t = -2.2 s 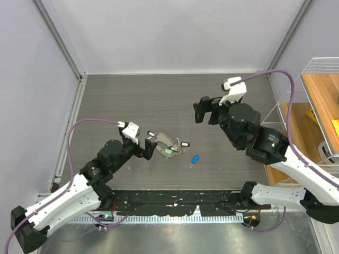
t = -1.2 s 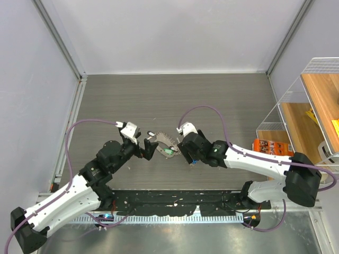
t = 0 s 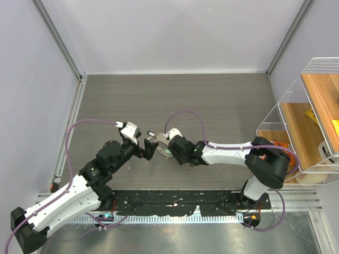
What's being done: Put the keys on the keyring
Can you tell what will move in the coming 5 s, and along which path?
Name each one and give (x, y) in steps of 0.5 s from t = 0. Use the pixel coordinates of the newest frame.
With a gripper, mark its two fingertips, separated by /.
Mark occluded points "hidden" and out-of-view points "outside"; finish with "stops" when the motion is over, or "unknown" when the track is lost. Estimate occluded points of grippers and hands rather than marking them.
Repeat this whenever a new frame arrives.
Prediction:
metal keyring holder with tags: (167, 145) (167, 145) (168, 145) (169, 146) (174, 153) (180, 164) (183, 170) (178, 171) (173, 174) (175, 176) (179, 181)
key with blue tag: (193, 164) (193, 164) (193, 164) (193, 162) (195, 164) (196, 171) (197, 175) stops
robot's left gripper: (142, 133)/(158, 142) (142, 133)/(158, 142) (142, 133)/(158, 142) (142, 133)/(158, 142) (141, 133)/(156, 142) (152, 137)/(164, 152) (163, 146)/(168, 166) (169, 148)/(170, 168) (171, 149)/(171, 168) (172, 150)/(171, 170) (173, 155)/(167, 177)
robot's right gripper: (180, 157)/(186, 152) (180, 155)/(184, 151) (181, 152)/(183, 151) (182, 151)/(182, 151) (184, 149)/(184, 149) (185, 156)/(185, 155) (182, 161)/(182, 161) (179, 165)/(179, 164) (177, 167)/(177, 167) (175, 168)/(175, 168) (178, 173)/(178, 173)

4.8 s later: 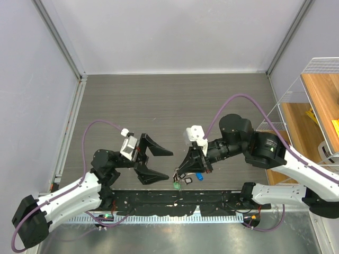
metal keyring holder with tags: (179, 179) (180, 183) (179, 187) (177, 190) (179, 190) (177, 173) (171, 139) (154, 132) (161, 148) (165, 160) (171, 161)
robot's left gripper: (172, 154)/(168, 176) (177, 163)/(167, 182) (185, 173)/(171, 192) (183, 190)/(176, 197) (180, 194)/(179, 195) (180, 175)/(179, 178) (171, 145)/(172, 146) (157, 136)/(158, 136) (164, 152)/(165, 152) (171, 161)/(179, 158) (146, 154)/(154, 153)
robot's right gripper: (178, 171)/(178, 171) (180, 177)/(180, 176) (177, 178)/(177, 178) (177, 177)/(177, 177) (183, 175)/(182, 174) (209, 162)/(210, 143) (187, 161)/(191, 149) (180, 157)/(186, 147) (184, 158)/(191, 148) (186, 157)/(194, 148) (187, 153)/(198, 143)

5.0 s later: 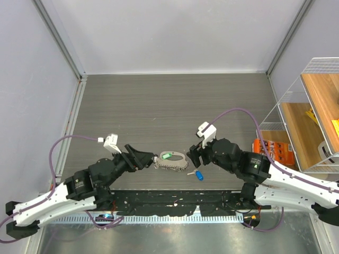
metal keyring holder with tags: (172, 161) (172, 161) (172, 161) (172, 161) (172, 161) (172, 161) (172, 161) (171, 159) (168, 160) (166, 166) (166, 177)
robot's left gripper: (144, 154)/(153, 153) (139, 152)/(153, 156) (140, 149)/(156, 157) (138, 148)/(154, 157) (138, 148)/(154, 157) (138, 148)/(154, 157) (138, 148)/(154, 156) (138, 148)/(154, 157) (141, 149)/(155, 160) (150, 154)/(161, 169) (154, 157)/(160, 175)
robot's right gripper: (187, 153)/(199, 143) (185, 161)/(195, 154) (185, 165)/(192, 162) (186, 163)/(191, 161) (186, 170)/(190, 168) (184, 169)/(188, 168) (184, 169)/(186, 168) (184, 168)/(184, 168) (178, 168)/(178, 168) (172, 174)/(172, 173) (169, 178)/(169, 178)

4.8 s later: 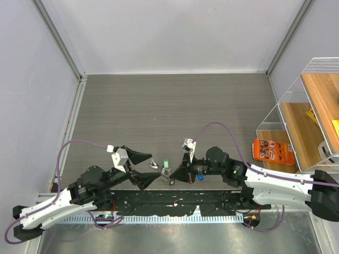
metal keyring holder with tags: (165, 171) (168, 190) (170, 197) (167, 194) (165, 189) (165, 190) (167, 189) (170, 187) (169, 182) (163, 176) (159, 176)
robot's left gripper: (153, 155)/(161, 172) (155, 159)/(159, 179) (162, 162)/(162, 183) (163, 164)/(161, 185) (164, 166)/(161, 186) (165, 173)/(163, 184) (163, 179)/(163, 180) (164, 180)/(164, 180) (166, 172)/(166, 172) (162, 165)/(162, 165) (161, 167)/(161, 167)
robot's right gripper: (170, 176)/(170, 176) (172, 182)/(172, 182) (174, 187)/(174, 187) (170, 186)/(170, 186) (168, 183)/(168, 182) (165, 181)/(165, 181) (165, 181)/(165, 181) (166, 182)/(166, 182) (173, 184)/(171, 172) (168, 168)/(169, 157) (165, 166)/(167, 158)

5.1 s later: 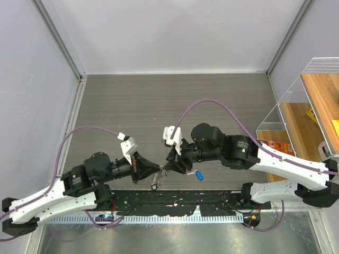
metal keyring holder with tags: (159, 176) (158, 177) (158, 177) (158, 178) (177, 181) (199, 180) (209, 171) (215, 169) (216, 172) stops
robot's left gripper: (161, 167)/(161, 167) (161, 167)/(161, 167) (161, 167)/(161, 167) (161, 168)/(161, 168) (156, 159)/(158, 169) (177, 160)/(181, 169) (183, 164)/(192, 172) (192, 166)/(202, 171) (193, 170)/(201, 173) (196, 170)/(203, 174) (196, 171)/(202, 174)
robot's right gripper: (165, 167)/(166, 159) (163, 170)/(164, 164) (161, 170)/(161, 166) (161, 168)/(161, 168) (175, 172)/(175, 172) (202, 171)/(202, 171) (215, 163)/(215, 163) (221, 159)/(221, 159) stops

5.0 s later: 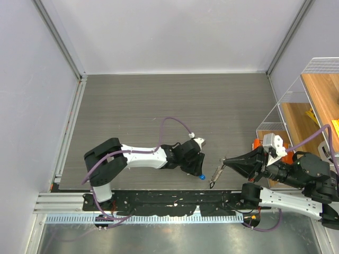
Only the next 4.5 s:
metal keyring holder with tags: (218, 171) (218, 171) (219, 172) (220, 177) stops
robot's left gripper: (196, 171)/(202, 174) (197, 172)/(200, 173) (197, 172)/(197, 172) (200, 162)/(200, 162) (189, 168)/(196, 172) (195, 167)/(202, 171) (195, 170)/(201, 173) (197, 172)/(199, 174) (197, 173)/(197, 173) (198, 168)/(200, 169)
robot's right gripper: (223, 160)/(223, 160) (224, 161)/(224, 161) (225, 161)/(225, 161) (225, 166)/(225, 165) stops

